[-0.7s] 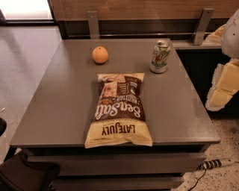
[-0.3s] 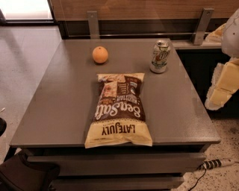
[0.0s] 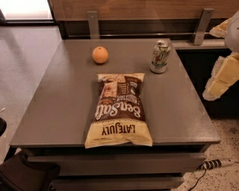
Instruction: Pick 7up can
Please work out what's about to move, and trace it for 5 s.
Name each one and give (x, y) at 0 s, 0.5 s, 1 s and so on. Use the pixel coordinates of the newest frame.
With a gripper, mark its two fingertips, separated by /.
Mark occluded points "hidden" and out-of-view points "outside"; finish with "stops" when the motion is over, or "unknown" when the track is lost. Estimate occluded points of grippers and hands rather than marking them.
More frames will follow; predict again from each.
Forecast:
silver-green 7up can: (160, 57) (160, 57) (160, 57) (160, 57) (160, 57) (160, 57) (159, 57) (157, 58) (155, 58) (154, 59) (153, 59)
robot gripper: (208, 97)/(211, 32) (196, 76)/(216, 22) (186, 63)/(214, 18) (179, 55)/(209, 18) (169, 53)/(201, 23) (161, 55)/(191, 32) (156, 56)/(180, 38) (152, 57)/(169, 43) (148, 57)/(158, 48) (148, 57)/(156, 48) (147, 57)/(156, 49)

